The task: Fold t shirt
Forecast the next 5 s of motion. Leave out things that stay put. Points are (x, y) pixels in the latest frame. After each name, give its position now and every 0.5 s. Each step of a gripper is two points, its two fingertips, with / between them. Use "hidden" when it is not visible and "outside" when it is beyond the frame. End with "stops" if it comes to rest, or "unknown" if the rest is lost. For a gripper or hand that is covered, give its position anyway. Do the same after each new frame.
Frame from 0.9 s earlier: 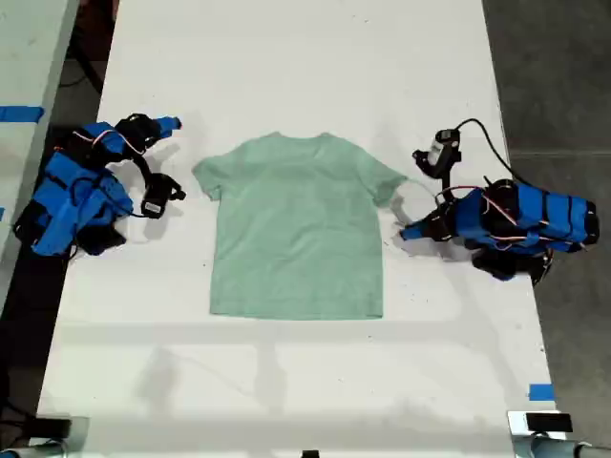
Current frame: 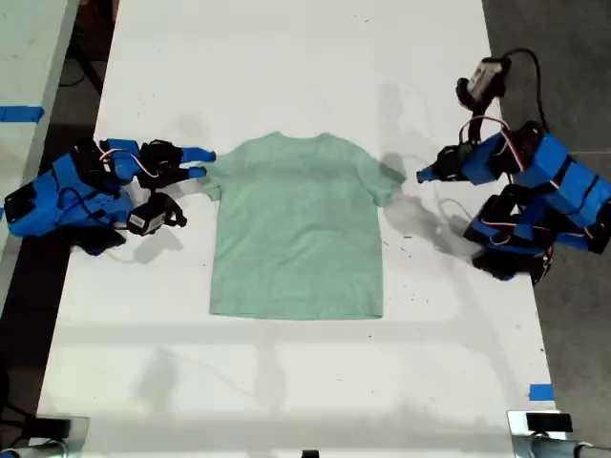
robot's left gripper: (209, 172)/(214, 165) (208, 153)/(208, 153) (208, 153)/(208, 153) (208, 153)/(208, 153) (208, 153)/(208, 153) (208, 153)/(208, 153) (206, 129)/(206, 129) (204, 129)/(204, 129) stops
robot's right gripper: (429, 177)/(424, 176) (419, 163)/(399, 163) (412, 174)/(410, 174) (364, 175)/(363, 175) (323, 206)/(306, 213) (390, 174)/(385, 175) (407, 209)/(406, 210) (407, 212)/(405, 213) (406, 208)/(404, 209) stops

